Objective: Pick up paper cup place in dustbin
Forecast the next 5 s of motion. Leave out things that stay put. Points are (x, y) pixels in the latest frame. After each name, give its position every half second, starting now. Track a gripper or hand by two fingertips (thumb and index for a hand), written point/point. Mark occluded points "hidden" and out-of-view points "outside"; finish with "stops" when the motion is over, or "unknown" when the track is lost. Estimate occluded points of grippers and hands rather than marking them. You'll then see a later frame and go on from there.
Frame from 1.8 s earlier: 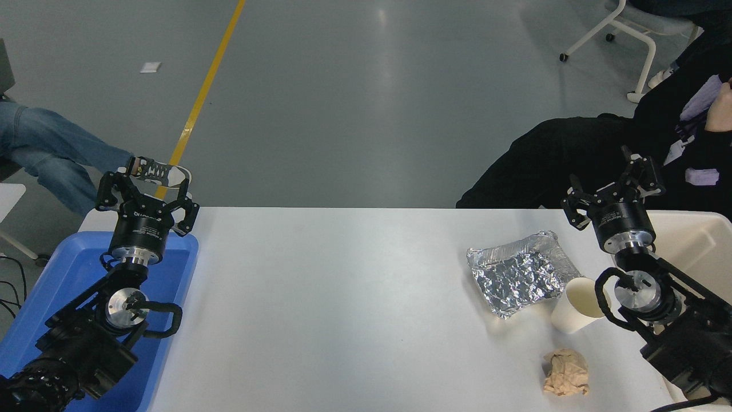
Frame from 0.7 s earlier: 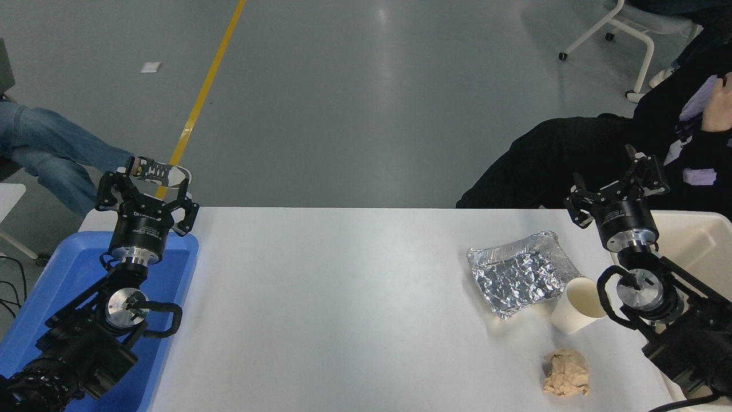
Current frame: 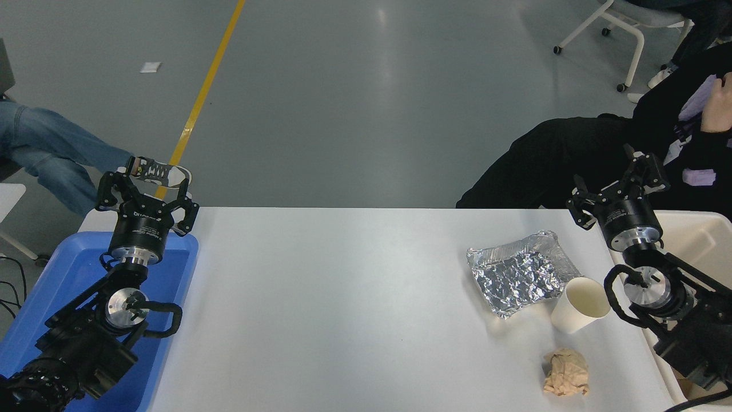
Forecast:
robot's right gripper: (621, 146)/(576, 175) (598, 141)/(574, 182) (579, 139)/(590, 179) (561, 179)/(603, 207) (578, 201)/(643, 213) (590, 201)/(660, 209) (598, 219)/(667, 227) (606, 251)/(669, 263) (595, 287)/(648, 304) (596, 306)/(622, 316) (598, 309)/(598, 309)

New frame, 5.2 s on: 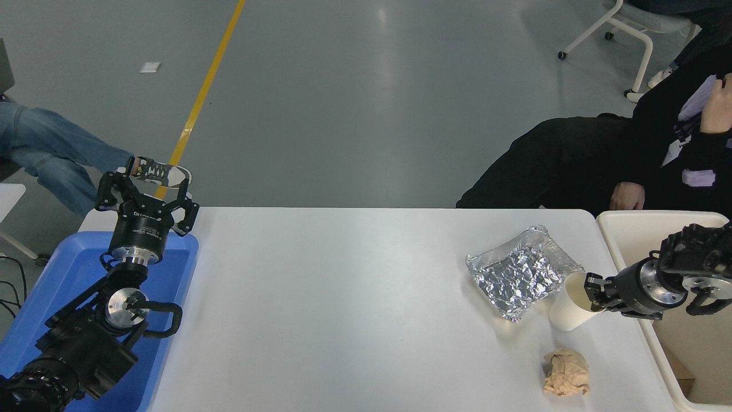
white paper cup: (576, 301) (586, 284) (588, 231) (587, 159) (624, 149) (685, 203) (711, 243) (717, 269) (713, 284) hidden hidden
left hand: (642, 207)/(631, 212) (642, 207)/(631, 212) (642, 207)/(631, 212) (642, 207)/(631, 212) (642, 207)/(631, 212) (642, 209)/(631, 213) (641, 206)/(630, 210) (662, 208)/(648, 211) (659, 207)/(647, 212) (679, 105)/(650, 121) outside
right hand: (730, 76)/(719, 80) (730, 76)/(718, 80) (730, 76)/(719, 80) outside (730, 76)/(718, 80) (730, 74)/(718, 78) (729, 76)/(717, 81) (730, 76)/(718, 79) (731, 80)/(724, 66) (681, 77)/(673, 88) (731, 18)/(721, 28)
robot's right gripper: (598, 308)/(598, 308) (607, 290)/(607, 290) (602, 244)/(602, 244) (610, 166)/(610, 166) (639, 144)/(639, 144) (726, 213)/(726, 213) outside outside (731, 290)/outside outside (707, 263)/outside

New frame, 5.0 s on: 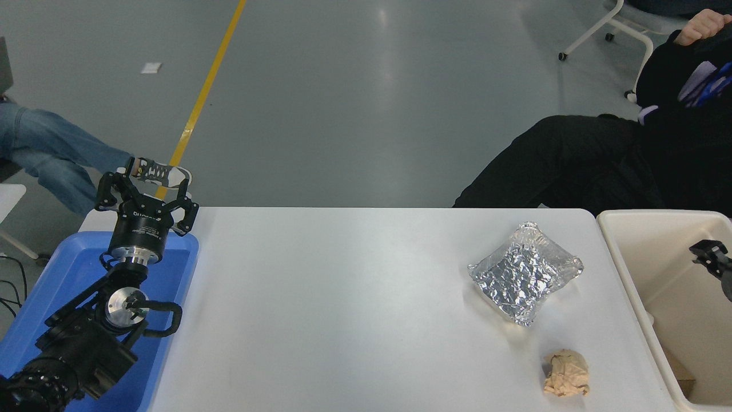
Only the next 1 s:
robot's right gripper: (708, 263)/outside (659, 225)/(708, 260) (605, 161)/(668, 179)

